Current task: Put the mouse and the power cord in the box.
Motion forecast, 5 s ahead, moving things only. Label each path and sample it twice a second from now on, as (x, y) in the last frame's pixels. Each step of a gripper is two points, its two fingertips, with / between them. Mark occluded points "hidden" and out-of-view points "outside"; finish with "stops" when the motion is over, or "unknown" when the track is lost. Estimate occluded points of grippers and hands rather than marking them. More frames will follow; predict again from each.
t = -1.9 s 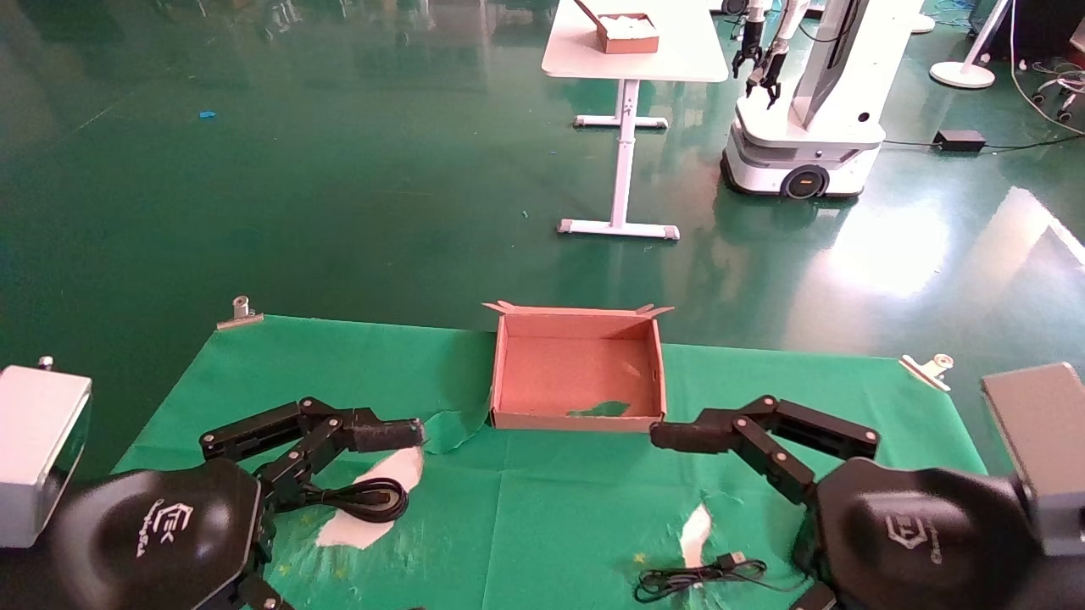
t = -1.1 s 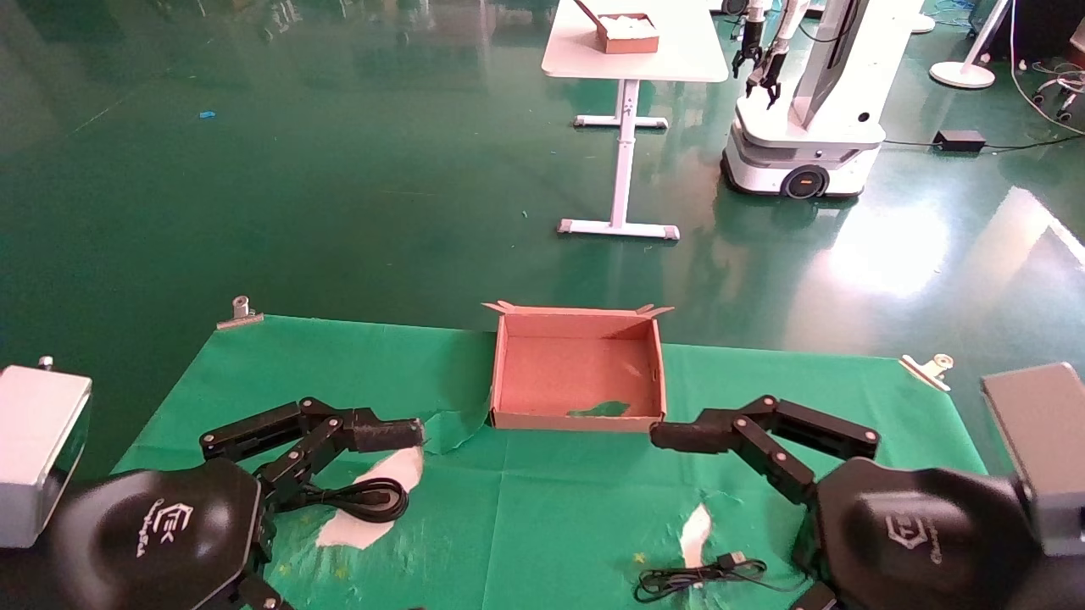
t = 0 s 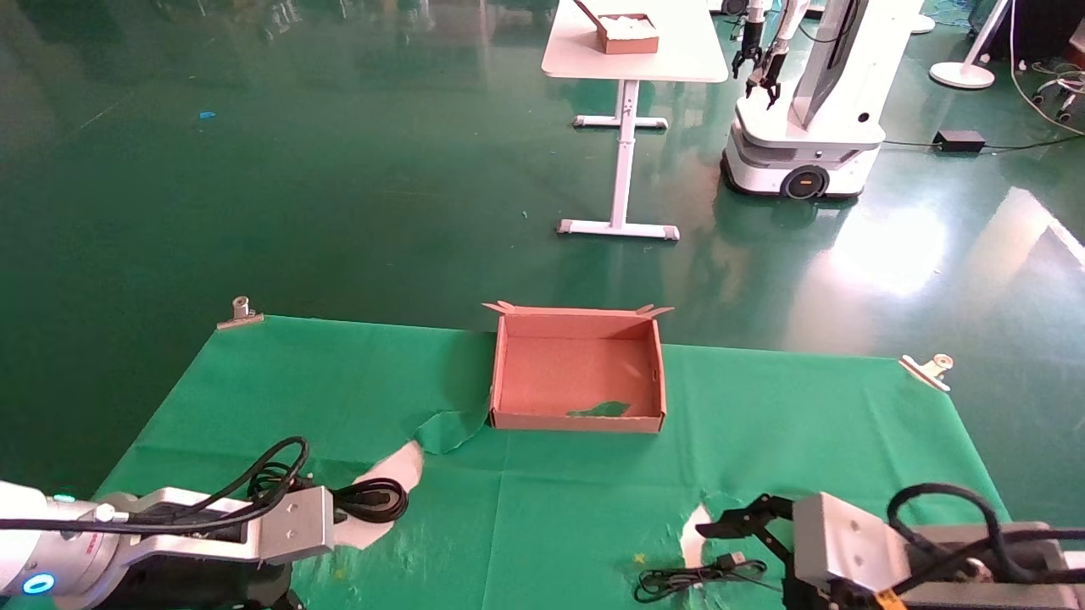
black coiled power cord: (331, 493) (331, 493) (331, 493) (331, 493) (331, 493) (332, 492) (334, 482) (335, 474) (336, 473) (443, 363) (536, 335)
black wired mouse: (775, 554) (775, 554) (775, 554) (775, 554) (775, 554) (775, 554) (775, 553) (773, 546) (773, 543) (779, 463) (798, 384)
robot's left gripper: outside/(343, 537) (337, 549)/(339, 479) (338, 515)/(342, 452) (339, 513)/(343, 451) (338, 513)/(343, 450) (339, 511)/(343, 452) (342, 503)/(344, 461) (344, 491)/(345, 473) (350, 473)/(351, 462) (440, 359)/(439, 348) (536, 344)/(535, 334)
robot's right gripper: outside/(704, 533) outside/(696, 529) outside/(716, 538) (706, 606)/(702, 524) (701, 584)/(695, 511) (703, 581)/(697, 511) (697, 575)/(693, 521) (692, 560)/(691, 537) (694, 533)/(694, 526) (730, 401)/(731, 396) (801, 326)/(802, 320)

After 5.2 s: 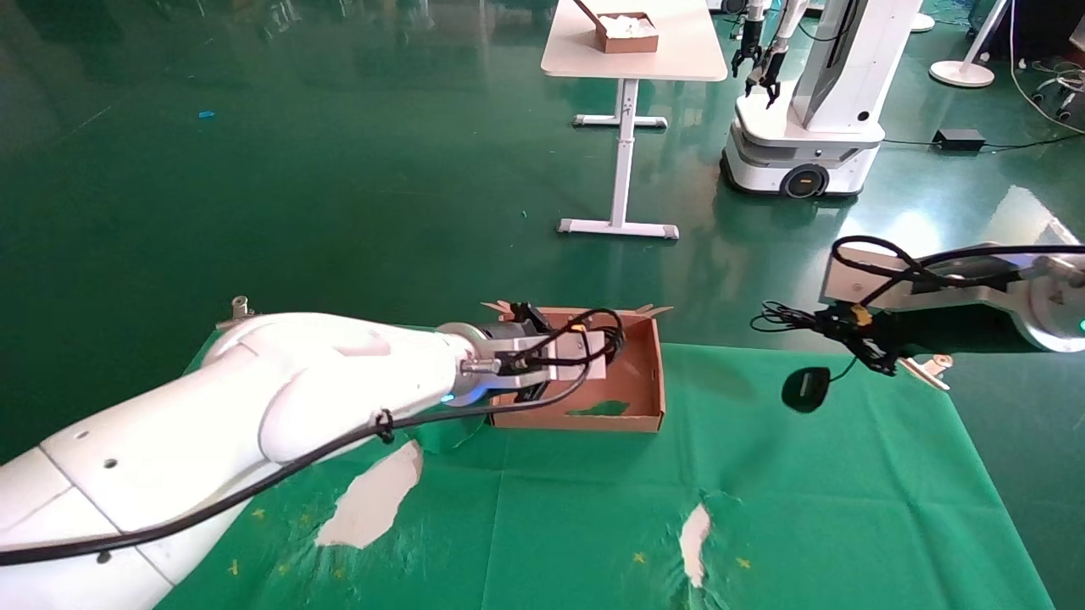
black coiled power cord: (563, 352) (565, 361) (569, 381) stops
black wired mouse: (809, 358) (805, 376) (790, 352) (641, 311) (574, 336) (608, 349) (614, 352) stops
robot's left gripper: (545, 353)/(546, 343) (549, 358)/(550, 343) (496, 351)/(494, 319) (367, 342)/(354, 294) (359, 346)/(343, 291) (359, 347)/(343, 291) (364, 363)/(347, 308) (418, 466)/(393, 415) (479, 523)/(450, 469) (494, 531)/(469, 459) (429, 583)/(422, 449)
robot's right gripper: (814, 319)/(816, 314) (801, 300)/(803, 294) (773, 280)/(774, 275) (635, 261)/(635, 255) (582, 310)/(581, 305) (592, 318)/(591, 309) (584, 350)/(586, 324) (570, 405)/(586, 352) (576, 438)/(603, 366) (611, 490)/(636, 391) (662, 584)/(670, 437)

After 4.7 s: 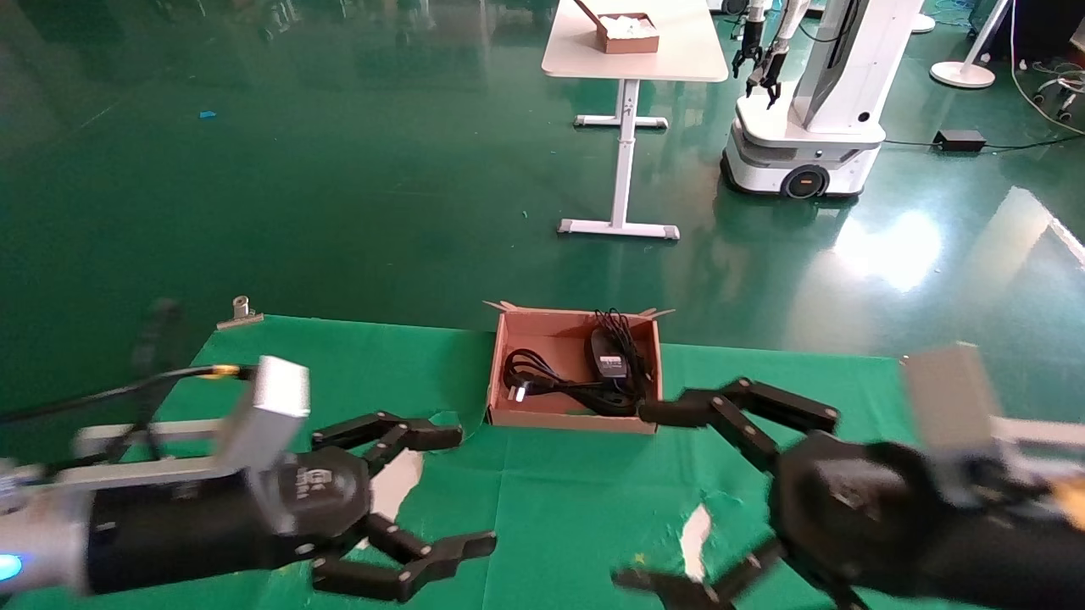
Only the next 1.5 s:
robot's left gripper: (478, 539)/(459, 449) outside/(401, 458) outside/(403, 457) (408, 606)/(407, 455)
robot's right gripper: (635, 532)/(653, 412) (665, 590)/(672, 440) stops

